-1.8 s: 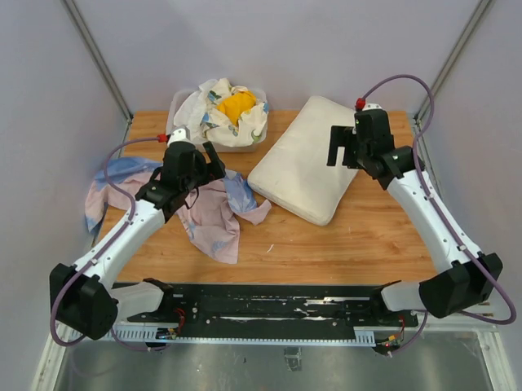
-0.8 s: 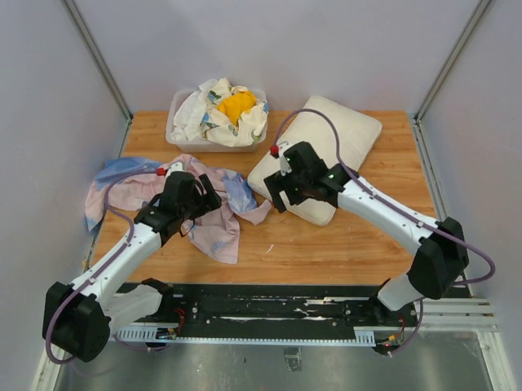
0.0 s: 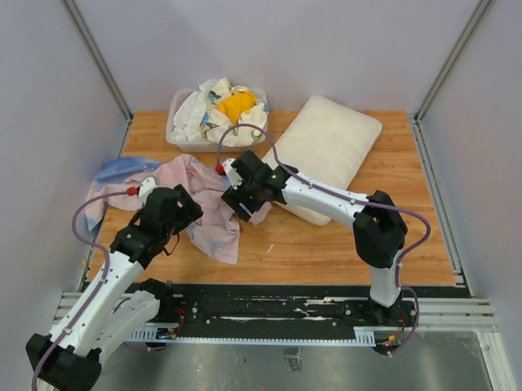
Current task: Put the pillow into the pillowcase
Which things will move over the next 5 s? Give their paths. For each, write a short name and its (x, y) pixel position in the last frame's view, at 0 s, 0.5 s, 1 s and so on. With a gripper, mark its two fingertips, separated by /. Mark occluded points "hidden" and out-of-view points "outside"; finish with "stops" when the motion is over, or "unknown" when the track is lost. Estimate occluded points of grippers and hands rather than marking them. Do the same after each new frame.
pink and blue pillowcase: (181, 198) (181, 198) (181, 196) (183, 193) (185, 191) (185, 191) (185, 191) (186, 190) stops
robot's left gripper: (174, 221)/(198, 206) (170, 224)/(194, 208) (171, 224)/(195, 208) (174, 224)/(198, 208) (172, 200)/(196, 184) (174, 186)/(197, 175) (177, 185)/(194, 178) (181, 181)/(181, 181) (183, 164)/(183, 164) (193, 178)/(193, 178) (195, 176)/(195, 176)
robot's right gripper: (239, 217)/(252, 201) (239, 214)/(241, 211) (242, 184)/(242, 184) (269, 126)/(269, 126) (270, 145)/(285, 137) (278, 143)/(298, 138) (283, 163)/(303, 157) (282, 162)/(301, 157) (275, 168)/(293, 163) (278, 182)/(301, 174) (284, 198)/(300, 191)

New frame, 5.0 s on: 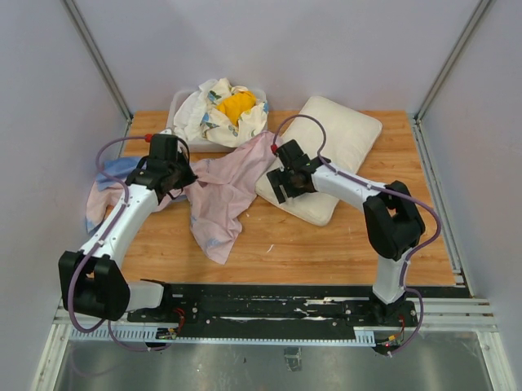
cream pillow: (319, 160) (327, 169) (336, 177) (335, 185) (316, 191) (301, 195) (291, 192) (294, 181) (294, 175) stops
pink and blue pillowcase: (188, 189) (195, 196) (200, 203) (202, 206) (196, 206) (185, 205) (176, 202) (175, 199) (176, 200) stops
robot's left gripper: (195, 177)/(195, 177) (196, 176)/(196, 176) (197, 176)/(197, 176) (200, 176)/(200, 176) (205, 177)/(205, 177) (205, 167)/(205, 167) (205, 168)/(205, 168) (206, 184)/(206, 184) (214, 193)/(214, 193) (219, 193)/(219, 193) (219, 202)/(219, 202)
robot's right gripper: (281, 199)/(301, 190) (303, 197)/(304, 196) (336, 205)/(337, 205) (339, 193)/(340, 193) (289, 209)/(290, 209) (258, 212)/(259, 212) (238, 207)/(239, 206) (247, 185)/(248, 185) (239, 171)/(240, 171) (235, 183)/(237, 182) (250, 186)/(268, 181)

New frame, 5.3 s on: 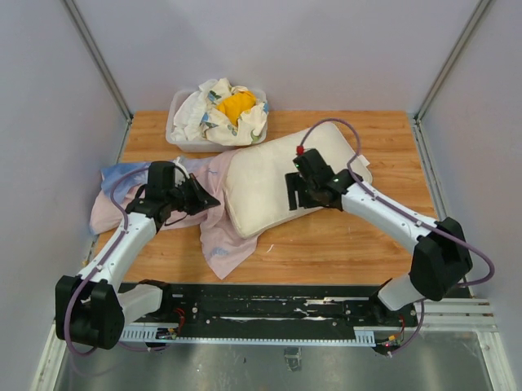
cream pillow: (292, 178) (292, 178) (292, 179) (290, 182) (286, 187) (284, 190) (286, 190) (288, 187) (289, 184) stops
robot's left gripper: (219, 202)/(219, 202) (219, 202)/(219, 202) (219, 203)/(219, 203) (219, 203)/(219, 203) (219, 203)/(219, 203) (217, 206)/(220, 204) (196, 220)/(211, 212) (197, 239)/(216, 229) (210, 253)/(230, 247) (222, 258)/(241, 256) (239, 257)/(240, 256)
robot's right gripper: (291, 204)/(312, 201) (310, 193)/(331, 195) (290, 191)/(311, 188) (289, 201)/(296, 199) (287, 202)/(288, 201) (281, 201)/(282, 201) (285, 206)/(286, 206) (287, 200)/(288, 200) (289, 197)/(290, 197) stops

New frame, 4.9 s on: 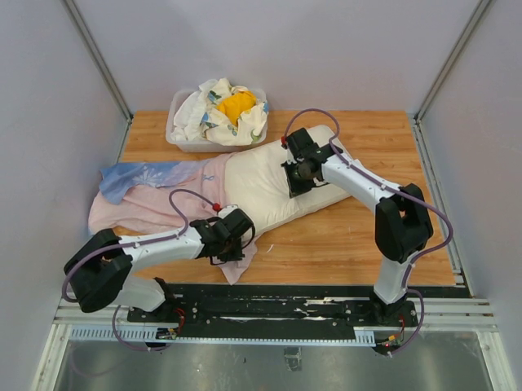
pink and blue pillowcase: (177, 206) (182, 207) (185, 209) (185, 211) (185, 211) (185, 211) (187, 215) stops
robot's left gripper: (238, 257)/(240, 257) (269, 250)/(269, 250) (273, 246)/(285, 246) (238, 238)/(253, 239) (227, 239)/(239, 240) (240, 232)/(240, 232) (262, 228)/(262, 228) (264, 233)/(264, 233) (258, 237)/(258, 237) (256, 234)/(256, 234) (254, 234)/(254, 234)
robot's right gripper: (292, 196)/(292, 195) (299, 193)/(299, 193) (306, 196)/(307, 196) (305, 197)/(306, 197) (305, 197)/(305, 197) (305, 198)/(306, 197) (306, 195)/(307, 195) (298, 198)/(299, 198) (297, 215)/(309, 213) (280, 242)/(293, 241) (264, 241)/(269, 241)

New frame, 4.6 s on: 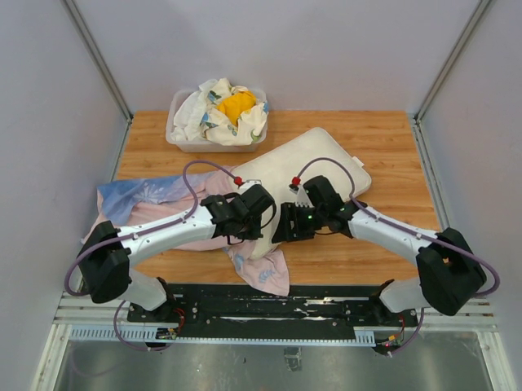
robot's right gripper: (273, 241)/(286, 240) (264, 238)/(264, 238) (259, 221)/(260, 221) (248, 227)/(249, 227) (251, 229)/(260, 227) (277, 207)/(294, 200) (281, 210)/(283, 209) (279, 202)/(280, 201) (271, 198)/(272, 198) (280, 220)/(288, 217) (269, 258)/(280, 251)

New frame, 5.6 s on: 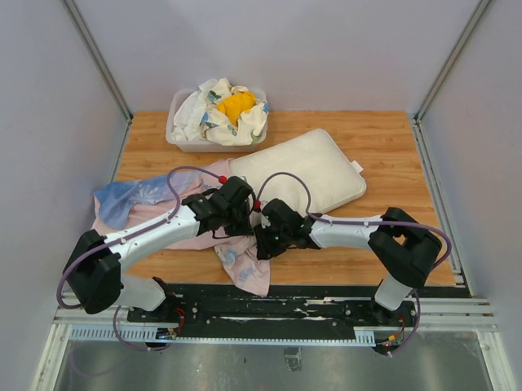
cream pillow: (294, 182) (297, 183) (305, 181) (305, 181) (305, 181) (302, 177) (299, 174) (297, 172) (295, 175) stops
pink and blue pillowcase: (182, 215) (188, 218) (200, 227) (200, 227) (200, 227) (198, 224) (196, 221) stops
robot's left gripper: (252, 233)/(252, 233) (252, 233)/(252, 233) (253, 234)/(253, 234) (256, 235)/(256, 235) (257, 235)/(257, 235) (258, 235)/(258, 235) (259, 229)/(259, 229) (260, 225)/(260, 225) (257, 232)/(257, 232) stops
robot's right gripper: (258, 257)/(263, 255) (282, 248)/(282, 248) (315, 239)/(316, 239) (300, 230)/(314, 227) (281, 241)/(298, 241) (278, 235)/(279, 235) (261, 221)/(262, 221) (250, 229)/(251, 229) (253, 245)/(263, 243) (288, 218)/(304, 216) (287, 208)/(305, 202)

